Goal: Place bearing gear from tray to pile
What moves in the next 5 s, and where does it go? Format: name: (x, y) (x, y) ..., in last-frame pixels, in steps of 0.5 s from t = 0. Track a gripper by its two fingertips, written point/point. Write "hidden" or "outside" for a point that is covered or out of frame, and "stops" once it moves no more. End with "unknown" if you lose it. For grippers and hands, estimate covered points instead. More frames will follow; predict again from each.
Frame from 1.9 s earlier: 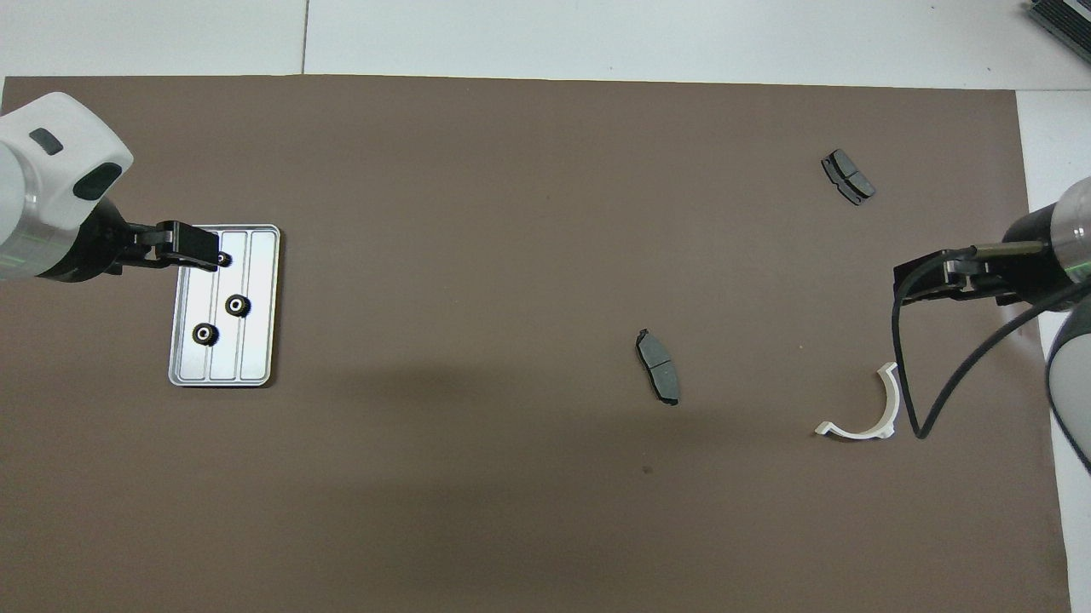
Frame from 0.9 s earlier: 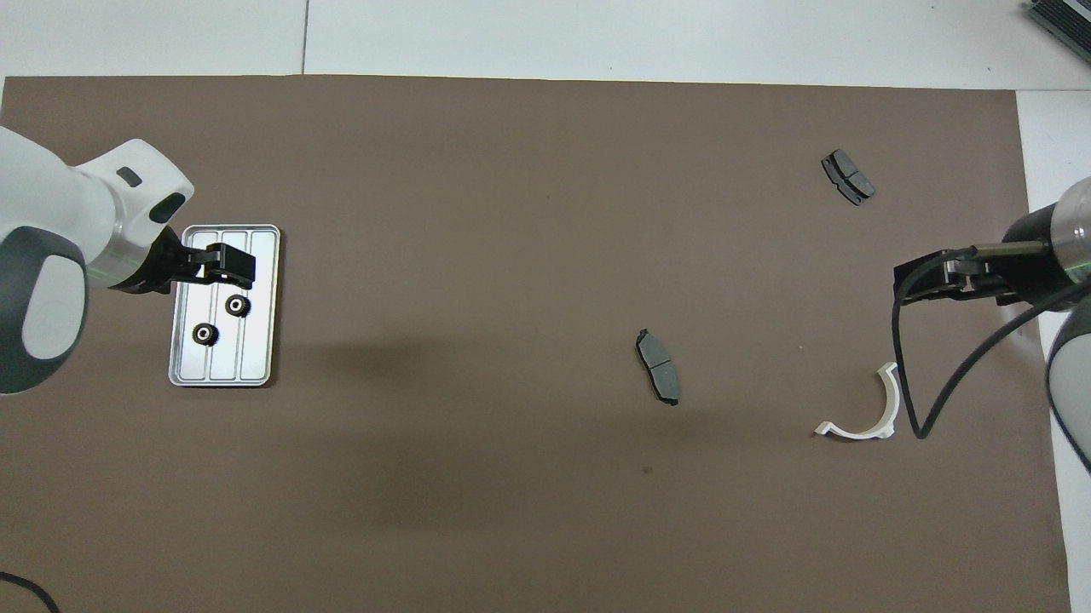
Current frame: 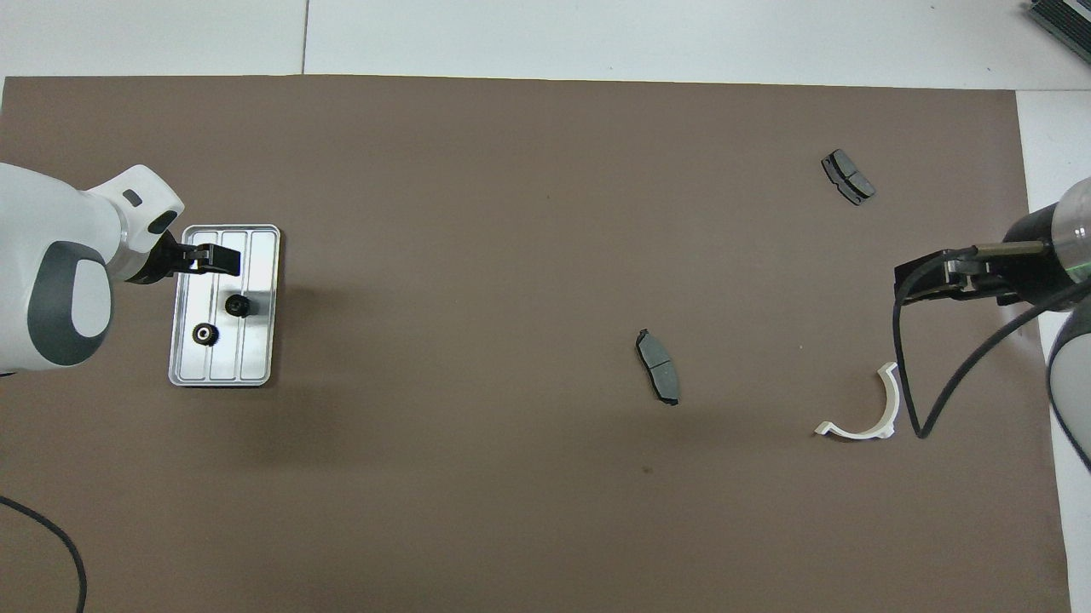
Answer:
robot's left gripper: (223, 263)/(161, 262) (220, 256)/(160, 253) (227, 248)/(168, 245) (241, 248)/(184, 245) (236, 251)/(208, 252) (230, 252)/(211, 252) (236, 252)/(210, 253) (234, 255)/(208, 255) (232, 260)/(208, 260) stops

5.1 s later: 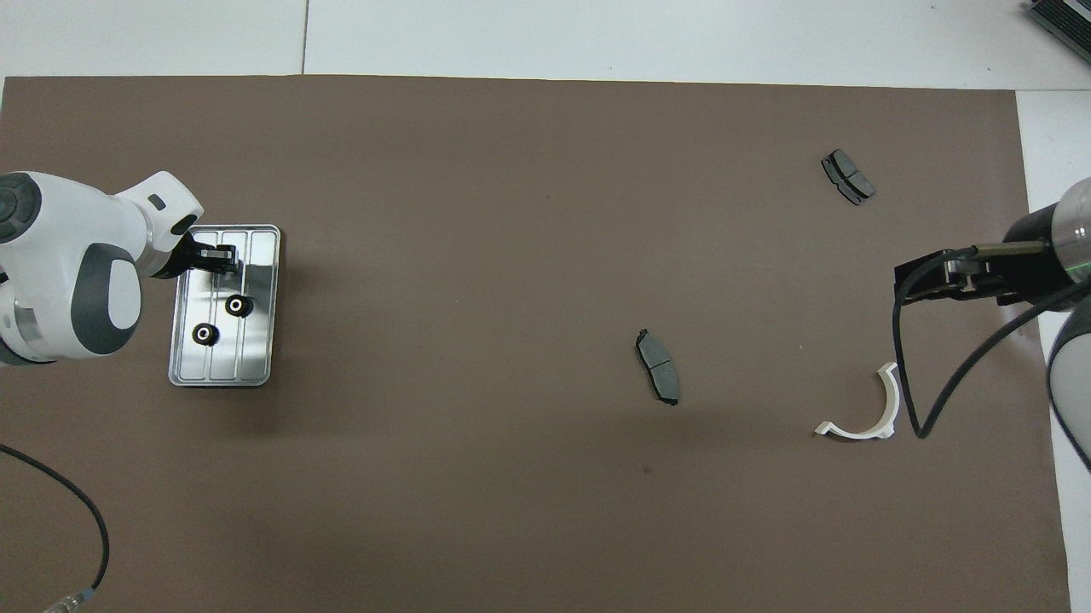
small black bearing gear: (223, 259) (223, 259) (223, 259) (223, 259) (223, 259) (223, 259) (223, 259) (216, 251) (205, 227) (273, 221) hidden
robot's left gripper: (231, 261)/(208, 261) (232, 255)/(209, 255) (232, 255)/(212, 254) (232, 255)/(207, 254) (232, 255)/(208, 254) (231, 256)/(213, 255) (230, 256)/(214, 255) (226, 253)/(210, 253) (200, 221)/(183, 220) (300, 223)/(283, 226) (454, 265)/(438, 271)

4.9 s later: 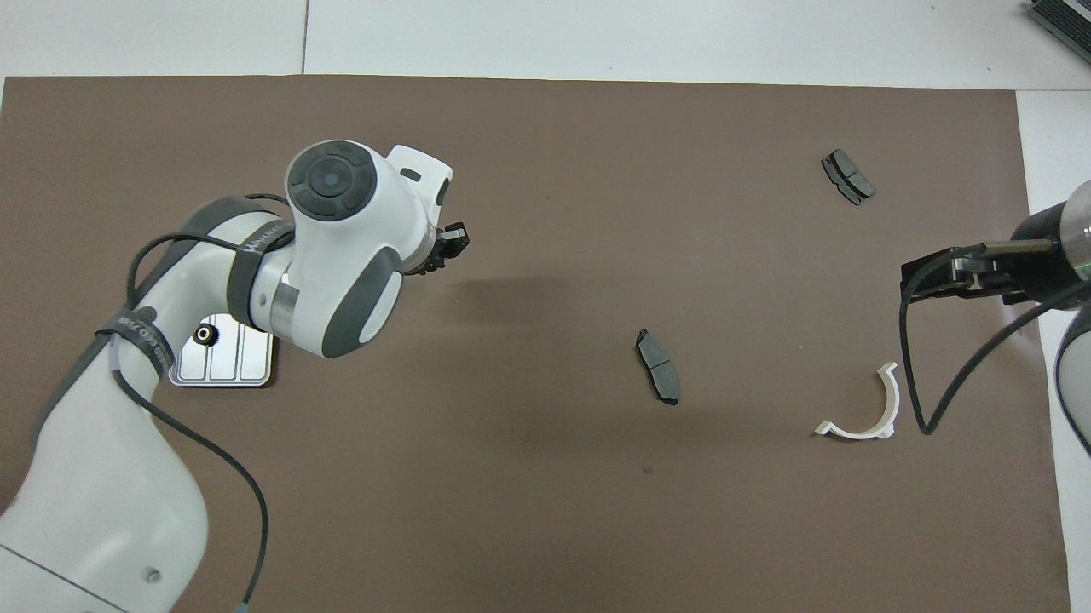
robot's left gripper: (435, 258)/(419, 264) (559, 310)/(543, 317) (612, 299)/(580, 313) (502, 219)/(447, 249) (337, 233)/(271, 243) (236, 257)/(175, 254) (238, 261)/(184, 258) (247, 284)/(203, 284) (248, 295)/(210, 296) (257, 300)/(221, 303) (265, 311)/(229, 316)
robot's right gripper: (1005, 293)/(910, 291) (993, 291)/(901, 290) (969, 284)/(879, 284) (855, 275)/(773, 276) (713, 277)/(643, 273) (647, 290)/(587, 288) (626, 316)/(581, 315) (620, 323)/(579, 323) (607, 324)/(592, 324) (663, 278)/(648, 277) (754, 227)/(739, 226)

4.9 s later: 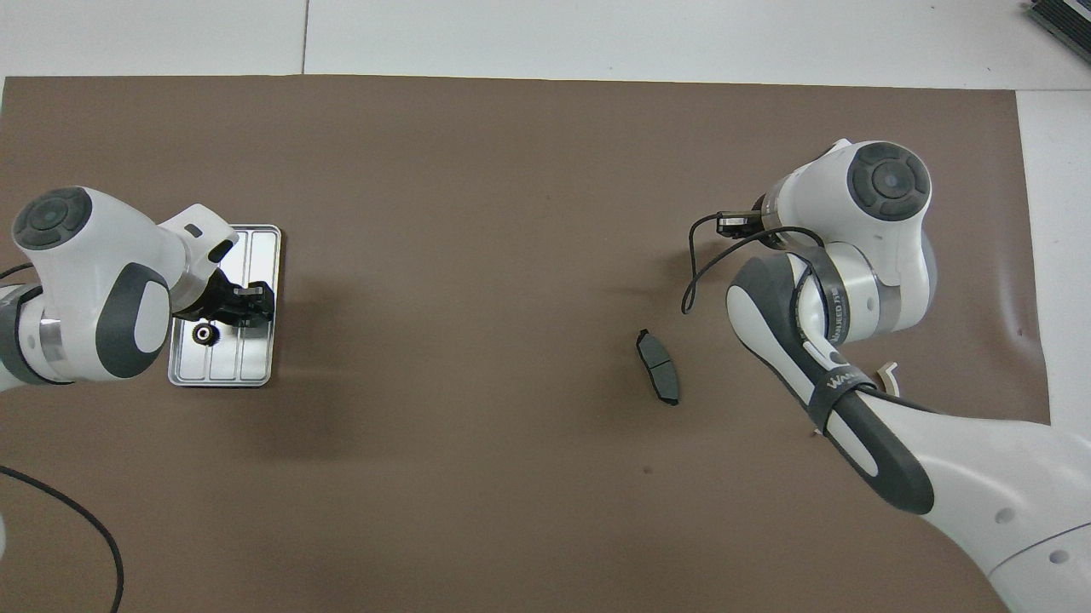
black bearing gear: (237, 305) (237, 305) (237, 305) (241, 305) (243, 305) (244, 305) (267, 301) (350, 289) (397, 283) hidden (593, 361)
robot's left gripper: (265, 310)/(229, 315) (262, 313)/(232, 317) (261, 307)/(231, 311) (259, 296)/(225, 300) (255, 293)/(229, 296) (253, 293)/(232, 296) (239, 261)/(216, 264) (306, 253)/(283, 262) (478, 283)/(459, 295) (591, 343)/(570, 354) (576, 302)/(531, 332)
robot's right gripper: (752, 233)/(737, 232) (751, 205)/(737, 204) (762, 200)/(726, 198) (810, 189)/(747, 185) (909, 226)/(831, 219) (995, 253)/(906, 243) (991, 282)/(899, 274) (981, 290)/(891, 284) (981, 291)/(891, 285) (981, 291)/(891, 285) (972, 292)/(883, 286)

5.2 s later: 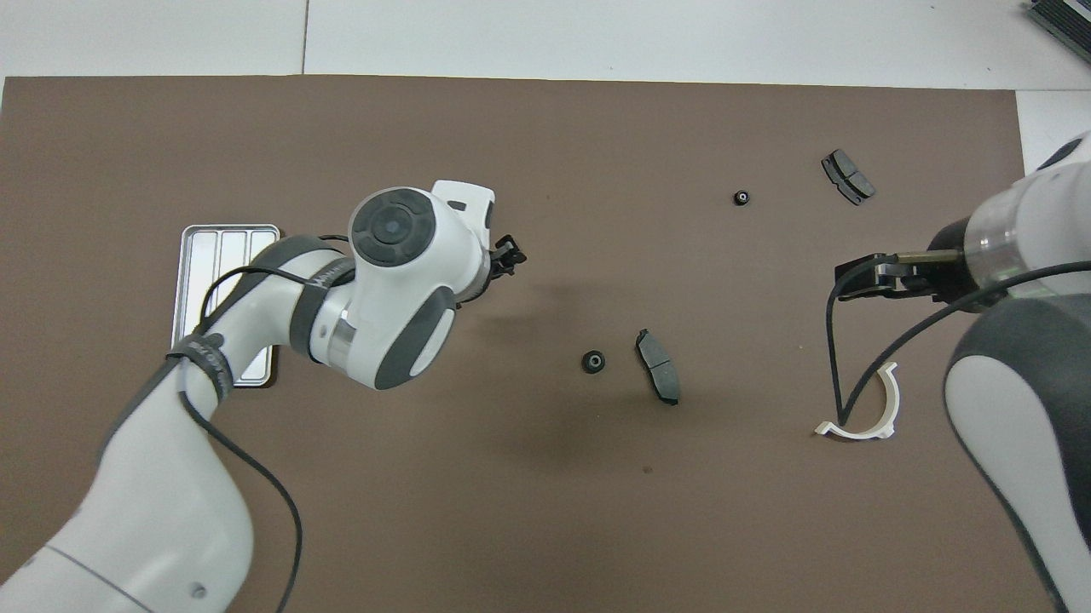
black bearing gear: (593, 361) (593, 361) (593, 361) (593, 361) hidden hidden hidden hidden hidden (798, 323) (818, 318)
black bearing gear: hidden hidden (205, 334) (205, 334) (205, 334) (205, 334) (206, 337) (208, 339) (197, 322) (183, 301) (176, 293)
robot's left gripper: (508, 269)/(460, 300) (326, 268)/(265, 283) (228, 298)/(170, 302) (232, 318)/(181, 320) (229, 326)/(183, 330) (229, 335)/(189, 338) (224, 338)/(193, 341) (218, 339)/(197, 341) (220, 332)/(198, 334) (192, 289)/(169, 292) (324, 292)/(301, 300)
robot's right gripper: (934, 291)/(847, 289) (769, 315)/(695, 318) (671, 334)/(608, 339) (636, 349)/(580, 356) (626, 356)/(578, 362) (619, 355)/(580, 359) (608, 352)/(587, 355) (646, 326)/(623, 327) (737, 302)/(714, 308) (801, 295)/(779, 303) (829, 291)/(808, 297)

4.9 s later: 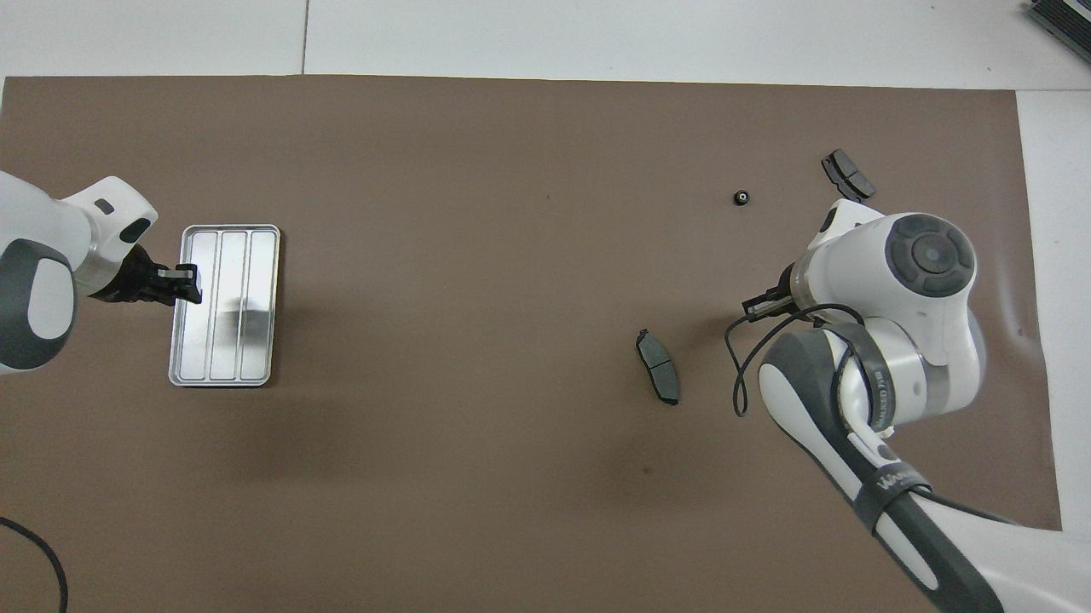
black bearing gear: (176, 293) hidden hidden hidden (578, 346) (578, 346) (578, 346) (578, 346) hidden hidden hidden
robot's left gripper: (275, 288)/(252, 294) (433, 293)/(413, 305) (573, 326)/(555, 338) (602, 336)/(572, 353) (527, 281)/(491, 308) (331, 251)/(279, 276) (196, 241)/(121, 253) (188, 229)/(109, 236) (184, 219)/(104, 225) (174, 216)/(91, 222) (161, 195)/(76, 201)
robot's right gripper: (829, 294)/(807, 300) (834, 291)/(811, 296) (859, 280)/(803, 293) (851, 280)/(791, 289) (777, 285)/(713, 286) (700, 298)/(636, 295) (643, 309)/(582, 305) (624, 324)/(566, 319) (610, 339)/(555, 333) (597, 339)/(574, 337) (605, 332)/(584, 329)

